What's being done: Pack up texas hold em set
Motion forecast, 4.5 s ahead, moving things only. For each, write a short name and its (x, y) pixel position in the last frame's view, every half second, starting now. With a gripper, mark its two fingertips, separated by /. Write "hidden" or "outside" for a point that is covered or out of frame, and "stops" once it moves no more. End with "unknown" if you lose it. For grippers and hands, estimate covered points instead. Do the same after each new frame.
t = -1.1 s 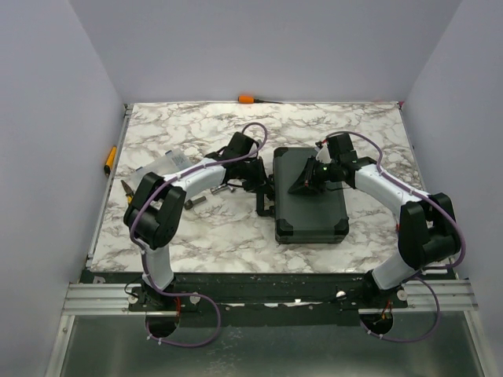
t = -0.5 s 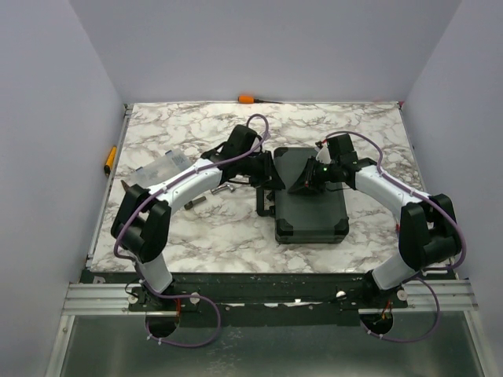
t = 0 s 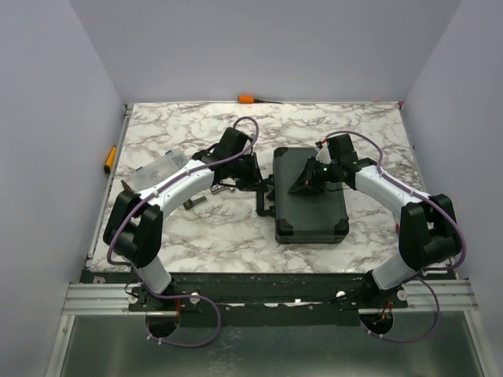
robot's left gripper: (268, 189)/(268, 189) (265, 193)/(265, 193) (266, 195)/(266, 195) (269, 195)/(269, 195) (268, 198)/(268, 198) (270, 207)/(270, 207) (255, 188)/(255, 188) (221, 179)/(243, 177) (183, 188)/(212, 188) (168, 209)/(196, 208)
robot's right gripper: (291, 195)/(292, 195) (291, 195)/(292, 195) (291, 195)/(292, 195) (291, 195)/(291, 195) (291, 195)/(291, 195) (292, 193)/(292, 193) (303, 194)/(306, 196) (301, 158)/(323, 166) (317, 151)/(338, 156) (332, 162)/(352, 169)

